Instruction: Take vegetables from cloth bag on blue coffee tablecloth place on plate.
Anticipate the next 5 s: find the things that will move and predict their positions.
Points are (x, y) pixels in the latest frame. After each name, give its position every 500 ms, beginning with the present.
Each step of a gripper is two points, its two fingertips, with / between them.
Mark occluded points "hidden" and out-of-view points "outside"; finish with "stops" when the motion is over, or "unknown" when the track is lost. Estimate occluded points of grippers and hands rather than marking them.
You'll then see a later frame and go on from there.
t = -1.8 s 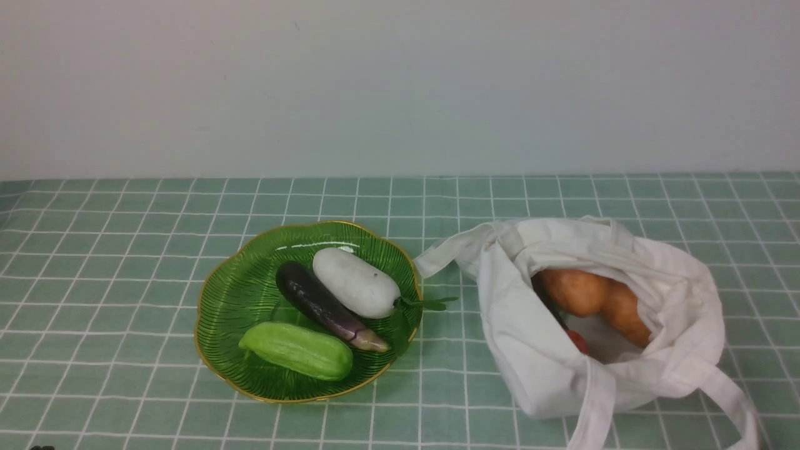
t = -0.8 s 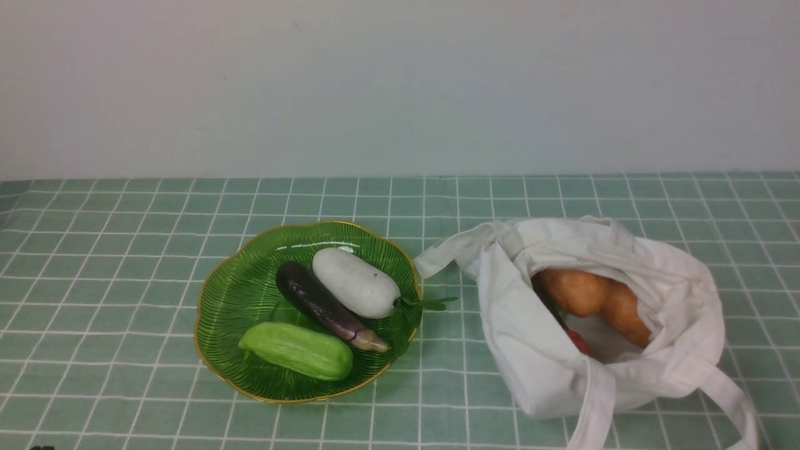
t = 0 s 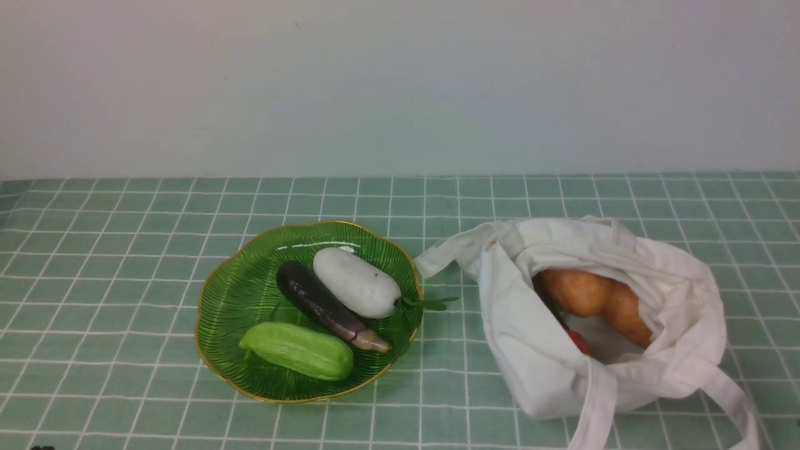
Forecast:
red bell pepper: (569, 355) (569, 355) (565, 365) (557, 386) (553, 394) (564, 410) (572, 420) (572, 421) (572, 423) (579, 408) (573, 333)
white cloth bag: (598, 316) (598, 316) (592, 320) (583, 328) (581, 333) (581, 341) stops
robot's right gripper: outside (756, 377)/(758, 378) (559, 329)/(602, 324) (536, 364)/(584, 355) (530, 375)/(578, 368) (541, 372)/(570, 366) (592, 370)/(592, 370) (589, 408)/(623, 400) (548, 446)/(608, 429) (557, 441)/(612, 423) (593, 363)/(654, 340)

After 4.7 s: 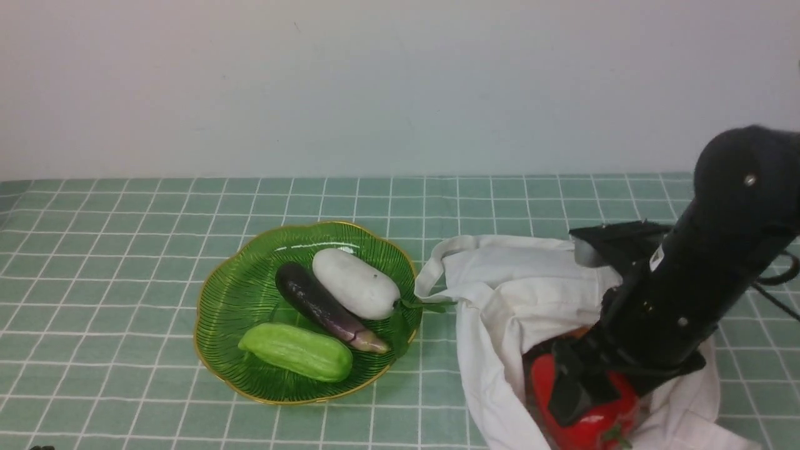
red bell pepper: (584, 399) (565, 289) (369, 281) (298, 283) (274, 289) stops
robot's right gripper: (565, 411)/(621, 391) (591, 297)/(655, 277) (349, 303)/(402, 274) (281, 305)/(335, 271) (272, 280)/(327, 248) (383, 135)/(391, 132) (726, 132)/(726, 132) (758, 335)/(758, 335) (757, 334)/(757, 334) (794, 366)/(794, 366) outside

